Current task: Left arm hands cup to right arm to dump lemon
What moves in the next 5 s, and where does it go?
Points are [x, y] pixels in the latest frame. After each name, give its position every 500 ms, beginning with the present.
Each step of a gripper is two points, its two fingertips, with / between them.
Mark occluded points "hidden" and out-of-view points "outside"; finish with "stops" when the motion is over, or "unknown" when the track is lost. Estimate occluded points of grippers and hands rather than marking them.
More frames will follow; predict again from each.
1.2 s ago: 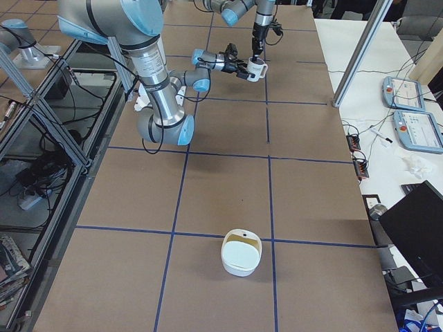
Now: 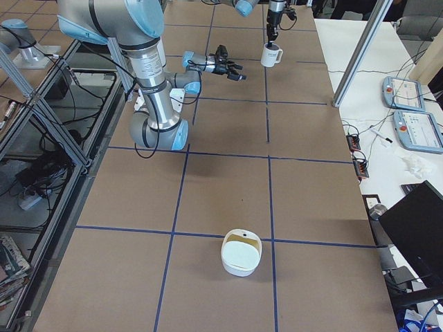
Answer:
white mug: [271, 55] [262, 45] [254, 36] [251, 34] [250, 35] stops
robot's left gripper: [270, 48]/[270, 48] [269, 33]/[269, 34] [255, 27]/[255, 28] [248, 28]/[248, 28] [248, 31]/[248, 31] [249, 31]/[249, 33] [251, 23]/[250, 29] [256, 3]/[253, 10] outside outside outside
robot's right gripper: [243, 69]/[246, 78] [257, 69]/[261, 78] [269, 74]/[275, 84] [274, 77]/[280, 88] [273, 76]/[280, 87] [273, 76]/[280, 87] [273, 78]/[280, 88] [274, 91]/[282, 101] [279, 111]/[288, 124] [277, 147]/[286, 165] [251, 180]/[258, 201]

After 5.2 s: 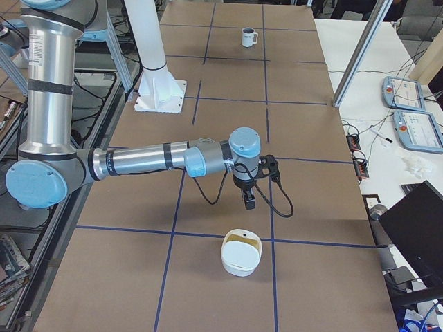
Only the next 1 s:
robot's right gripper: [243, 184]/[249, 206] [235, 189]/[238, 211] [235, 190]/[237, 212]

